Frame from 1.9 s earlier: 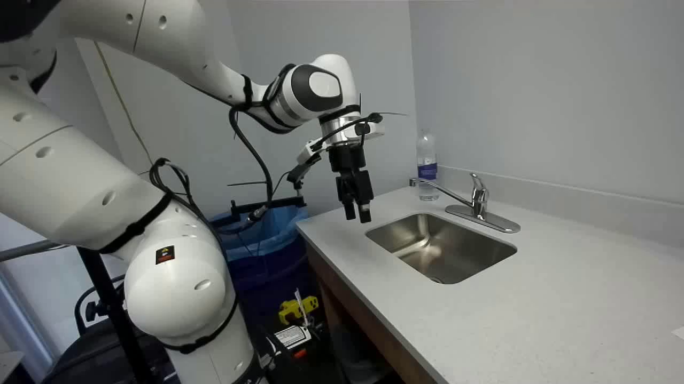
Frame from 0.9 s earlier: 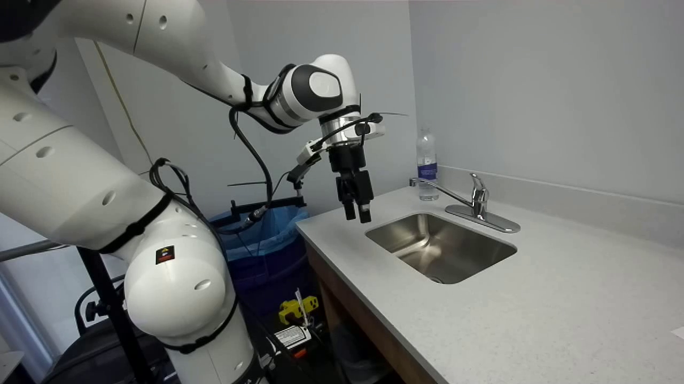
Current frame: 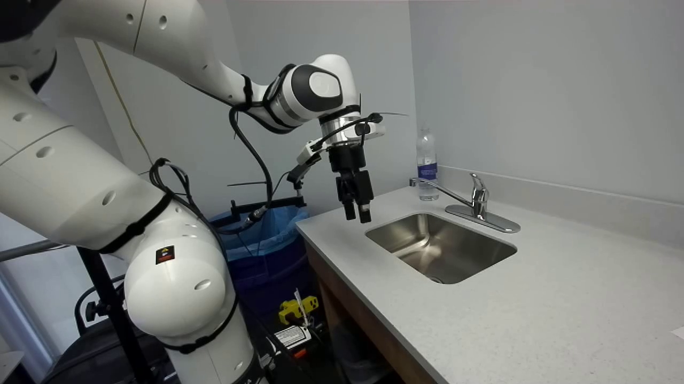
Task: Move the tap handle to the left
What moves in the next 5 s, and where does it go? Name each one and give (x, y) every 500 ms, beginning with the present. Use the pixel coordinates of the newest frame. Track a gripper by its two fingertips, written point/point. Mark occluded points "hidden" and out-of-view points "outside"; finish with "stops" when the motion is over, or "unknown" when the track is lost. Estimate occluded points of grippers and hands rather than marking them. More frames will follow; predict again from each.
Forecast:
gripper: (367, 221)/(353, 219) (367, 221)/(353, 219) (367, 221)/(353, 219) (392, 222)/(376, 219) (434, 213)/(406, 206) (441, 189)/(413, 181) (441, 190)/(412, 182) (445, 193)/(417, 185) (462, 192)/(435, 184) (478, 178)/(452, 171) (482, 169)/(459, 160)

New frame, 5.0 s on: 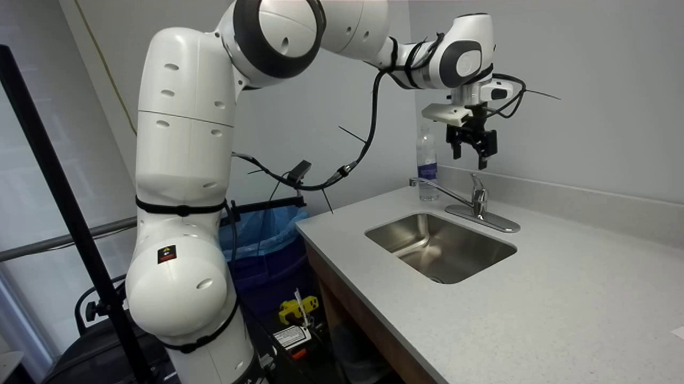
gripper: (482, 169)/(459, 160) (481, 176)/(461, 166) (486, 171)/(468, 159) (485, 178)/(467, 167) (480, 182)/(462, 171) (470, 177)/(453, 166) (464, 174)/(448, 163) (462, 172)/(445, 161) (467, 167)/(450, 155) (470, 159)/(450, 147) (469, 161)/(447, 147)

